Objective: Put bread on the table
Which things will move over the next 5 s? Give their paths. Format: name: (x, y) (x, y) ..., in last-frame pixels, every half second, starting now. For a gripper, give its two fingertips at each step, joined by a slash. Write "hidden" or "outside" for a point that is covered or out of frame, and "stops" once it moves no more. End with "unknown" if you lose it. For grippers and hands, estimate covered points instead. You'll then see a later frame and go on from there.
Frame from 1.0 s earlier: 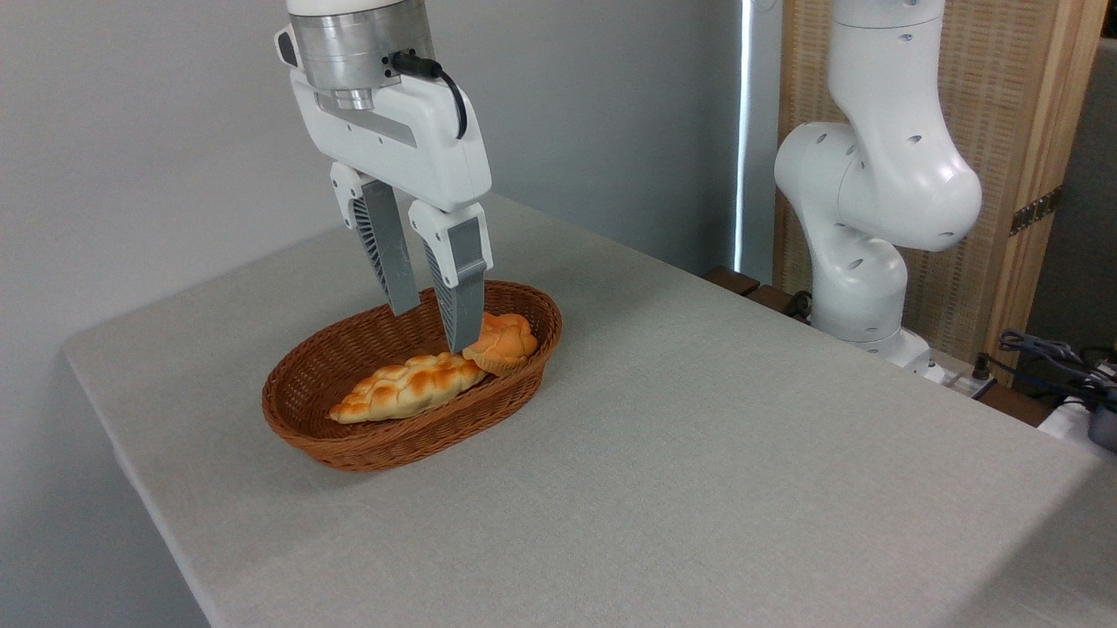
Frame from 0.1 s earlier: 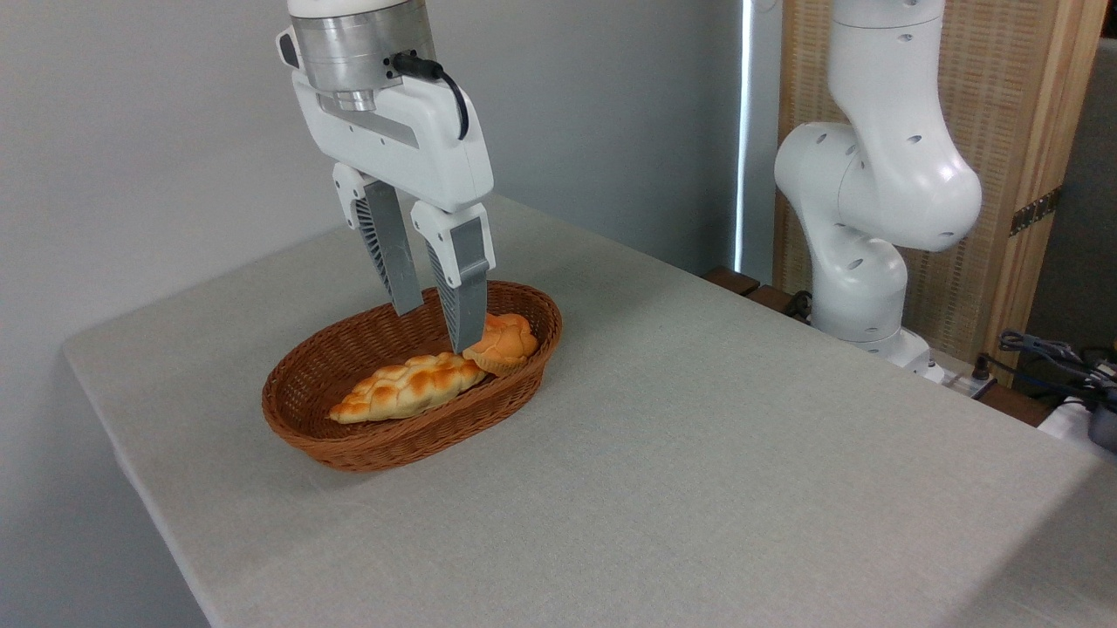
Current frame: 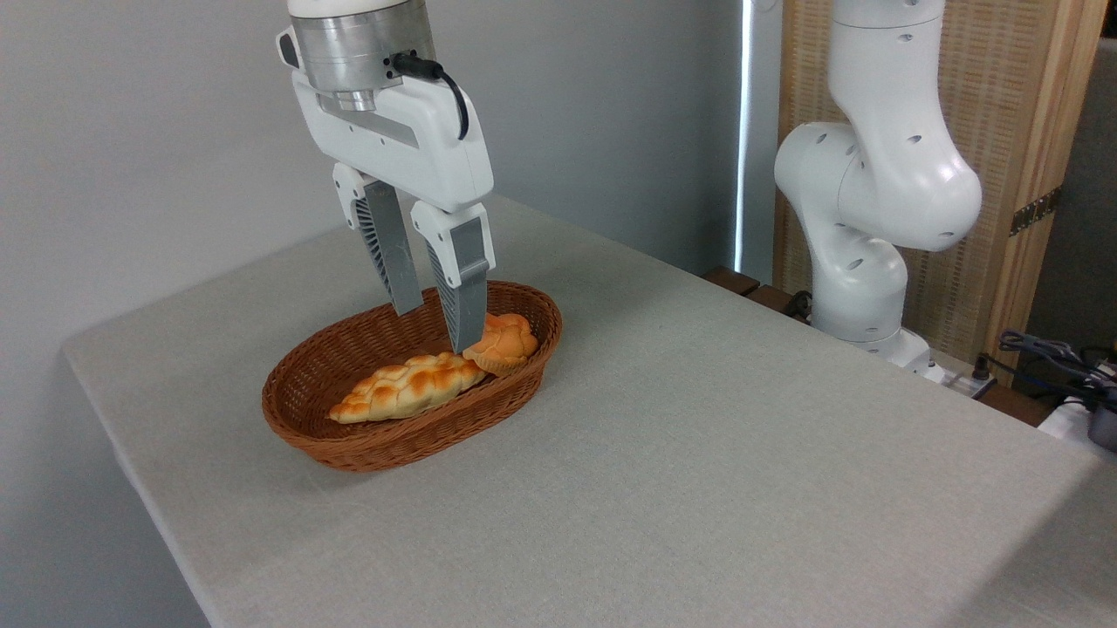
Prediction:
long braided bread loaf: (407, 387) (407, 387) (407, 387) (407, 387) (407, 387) (407, 387) (407, 387) (405, 387) (402, 387) (396, 374) (385, 352)
round orange bun: (499, 344) (499, 344) (499, 344) (499, 344) (499, 344) (499, 344) (499, 344) (499, 343) (498, 342) (492, 346) (471, 365)
robot gripper: (410, 310)/(468, 349) (410, 310)/(468, 349) (410, 311)/(466, 349) (409, 313)/(455, 350) (408, 321)/(446, 358) (406, 337)/(439, 378) (404, 355)/(433, 397) (404, 367)/(428, 402) (406, 373)/(424, 398) (400, 359)/(416, 382) (388, 336)/(406, 359)

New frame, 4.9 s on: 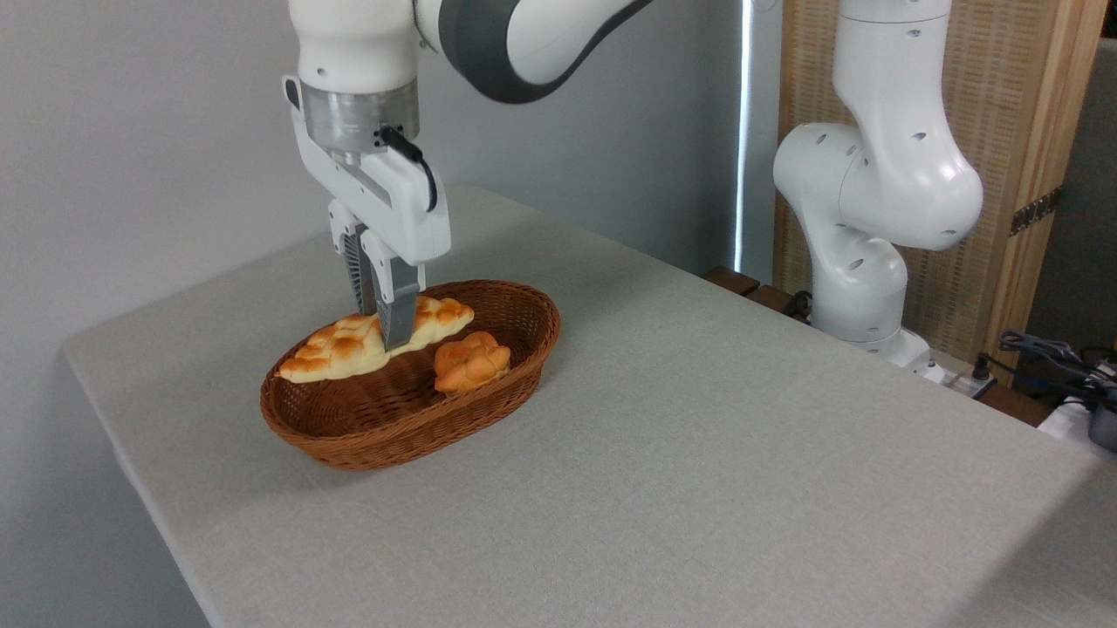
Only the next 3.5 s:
long braided bread loaf: (375, 340) (424, 401) (468, 494) (469, 501) stops
robot gripper: (379, 324)/(396, 347) (424, 382)/(447, 408) (461, 476)/(485, 499) (449, 467)/(497, 509) (429, 408)/(490, 450) (422, 276)/(482, 316) (414, 298)/(473, 337) (403, 306)/(466, 344)

